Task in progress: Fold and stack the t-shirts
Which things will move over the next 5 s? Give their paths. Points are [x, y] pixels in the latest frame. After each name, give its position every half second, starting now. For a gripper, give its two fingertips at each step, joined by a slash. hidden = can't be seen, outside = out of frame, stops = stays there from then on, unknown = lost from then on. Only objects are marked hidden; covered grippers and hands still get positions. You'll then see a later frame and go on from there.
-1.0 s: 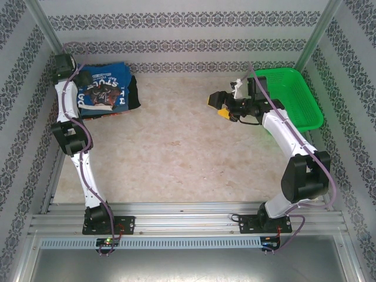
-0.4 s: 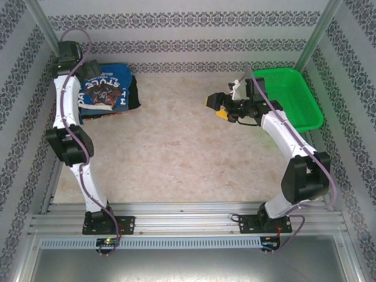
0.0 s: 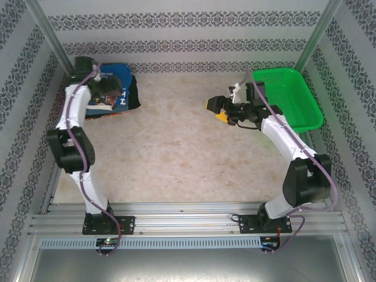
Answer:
robot's left gripper: [100, 95]/[117, 86] [118, 97]/[138, 96] [119, 97]/[132, 100] [119, 96]/[120, 96] [92, 85]/[93, 85] [103, 89]/[103, 89] [115, 99]/[126, 93] [114, 71]/[135, 72] [118, 86]/[136, 92] [114, 87]/[129, 93] [116, 86]/[117, 86]
robot's right gripper: [205, 107]/[216, 116] [210, 111]/[220, 120] [216, 111]/[225, 121] [216, 114]/[225, 124] [217, 113]/[225, 123] [214, 113]/[222, 123] [203, 113]/[212, 123] [200, 112]/[209, 121] [203, 114]/[212, 123] [203, 117]/[212, 126] [202, 118]/[212, 127]

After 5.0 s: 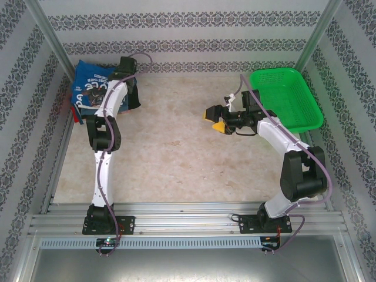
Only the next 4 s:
robot's left gripper: [116, 86]/[117, 86] [99, 76]/[100, 76] [110, 83]/[111, 83] [121, 94]/[137, 91] [113, 79]/[128, 71] [79, 79]/[93, 67] [83, 142]/[100, 130] [99, 147]/[118, 141] [108, 132]/[128, 131]
robot's right gripper: [202, 118]/[212, 127] [191, 120]/[201, 129] [188, 119]/[198, 128] [189, 121]/[199, 130] [189, 120]/[199, 128] [205, 115]/[217, 122] [258, 136]/[277, 143] [254, 137]/[273, 141] [242, 130]/[262, 130]

